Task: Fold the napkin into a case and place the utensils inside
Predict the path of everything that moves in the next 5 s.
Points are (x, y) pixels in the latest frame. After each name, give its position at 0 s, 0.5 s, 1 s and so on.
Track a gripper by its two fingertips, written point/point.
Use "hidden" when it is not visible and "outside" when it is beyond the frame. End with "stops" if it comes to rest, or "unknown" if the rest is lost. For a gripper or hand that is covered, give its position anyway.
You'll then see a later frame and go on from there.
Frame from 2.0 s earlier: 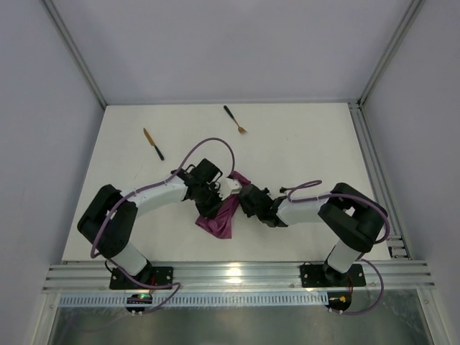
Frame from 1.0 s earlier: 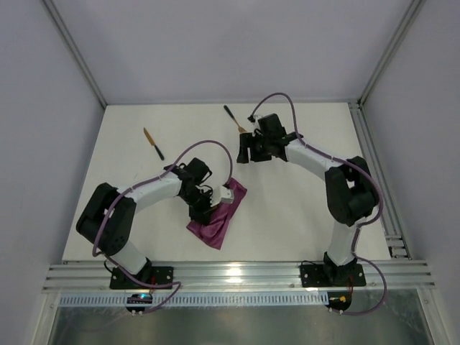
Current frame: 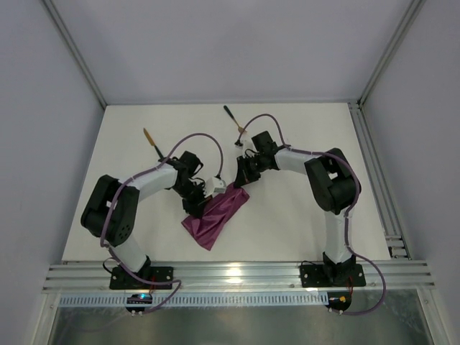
purple napkin: (215, 215) (215, 215) (216, 213) (216, 213) (216, 213) (216, 211) (216, 208) (216, 206) (217, 204) stops
robot's left gripper: (202, 218)/(202, 218) (202, 214)/(202, 214) (202, 212)/(202, 212) (202, 212)/(202, 212) (202, 212)/(202, 212) (202, 211)/(202, 211) (203, 211)/(203, 211) (202, 207)/(202, 212) (193, 196)/(195, 204) (189, 201)/(192, 213) (194, 196)/(197, 204)
robot's right gripper: (235, 187)/(235, 187) (238, 192)/(243, 191) (245, 171)/(253, 161) (225, 226)/(220, 213) (222, 227)/(215, 216) (212, 222)/(209, 214) (208, 212)/(208, 208) (209, 211)/(209, 210) (208, 207)/(208, 207) stops

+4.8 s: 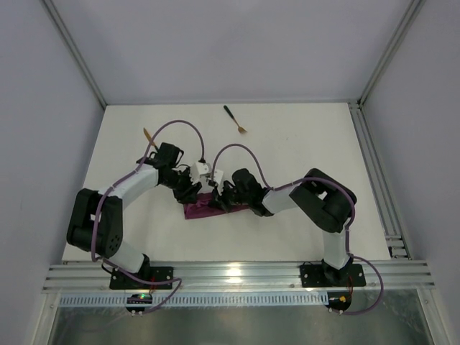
robot's left gripper: (194, 196)/(196, 203) (186, 193)/(189, 200) (187, 199)/(191, 209) (191, 201)/(191, 201) (192, 198)/(192, 198) (192, 195)/(192, 195) (193, 193)/(193, 193) (193, 193)/(193, 193) (193, 193)/(193, 193) (194, 194)/(194, 194) (192, 185)/(195, 188)
robot's right gripper: (208, 205)/(208, 205) (208, 202)/(208, 202) (207, 201)/(207, 201) (207, 202)/(208, 200) (202, 181)/(202, 181) (207, 193)/(207, 193) (208, 195)/(208, 194) (205, 186)/(209, 180) (195, 191)/(199, 182) (195, 195)/(197, 192) (200, 198)/(200, 198)

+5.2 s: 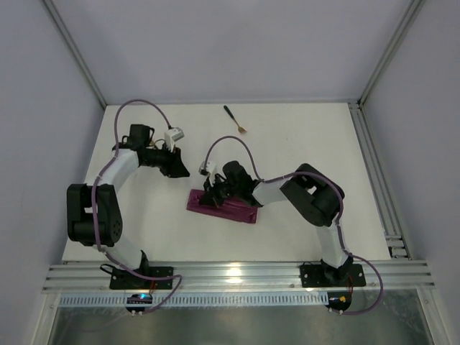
robot's left gripper: (188, 173)/(190, 175) (193, 193)/(195, 195) (190, 199)/(194, 205) (190, 194)/(194, 199) (199, 200)/(200, 203) (202, 201)/(204, 204) (198, 198)/(199, 200) (196, 205)/(198, 207) (197, 194)/(199, 196) (195, 204)/(198, 207) (194, 200)/(199, 207)

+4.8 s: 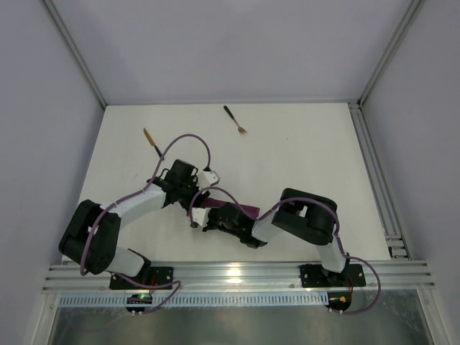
purple napkin: (226, 211) (225, 212) (224, 213) (223, 214) (219, 213) (219, 207) (220, 199) (222, 194) (223, 196) (221, 195) (220, 194)
robot's left gripper: (194, 200)/(199, 206) (197, 204)/(198, 206) (196, 202)/(196, 202) (194, 201)/(194, 201) (192, 197)/(192, 197) (189, 196)/(189, 196) (191, 198)/(191, 198) (194, 199)/(194, 199) (194, 198)/(194, 198) (194, 197)/(194, 197) (194, 193)/(194, 193)
robot's right gripper: (199, 210)/(199, 210) (200, 210)/(200, 210) (202, 209)/(202, 209) (202, 210)/(202, 210) (195, 212)/(195, 212) (195, 213)/(195, 213) (208, 202)/(208, 202) (208, 201)/(208, 201) (202, 198)/(202, 198) (199, 196)/(199, 196) (197, 193)/(197, 193)

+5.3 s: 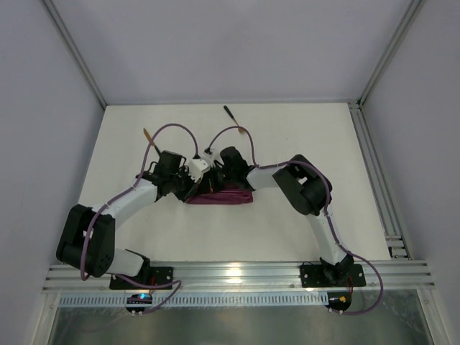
purple napkin: (219, 193) (217, 192) (216, 192) (215, 193) (215, 193) (215, 193) (215, 193) (214, 192) (214, 185) (215, 186) (212, 192)
robot's left gripper: (194, 194)/(194, 194) (192, 196)/(194, 198) (184, 186)/(190, 193) (182, 184)/(189, 192) (190, 186)/(190, 186) stops
robot's right gripper: (197, 193)/(197, 193) (194, 191)/(194, 191) (194, 190)/(194, 190) (194, 190)/(194, 190) (194, 188)/(195, 188) (210, 190)/(215, 189) (222, 200)/(228, 197) (225, 197)/(225, 197) (228, 186)/(229, 186) (223, 174)/(229, 172) (211, 174)/(217, 173)

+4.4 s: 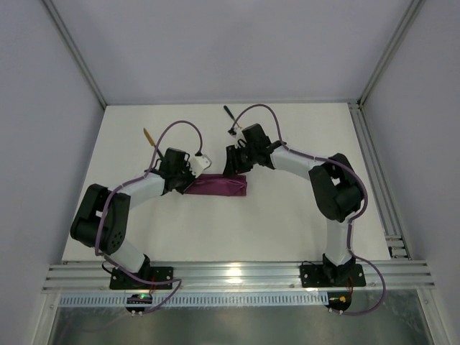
purple napkin: (215, 185) (213, 191) (210, 196) stops
robot's right gripper: (224, 175)/(230, 173) (212, 170)/(218, 169) (207, 186)/(207, 186) (205, 189)/(209, 188) (202, 179)/(204, 178) (195, 183)/(199, 182) (195, 187)/(199, 185) (193, 186)/(196, 185) stops

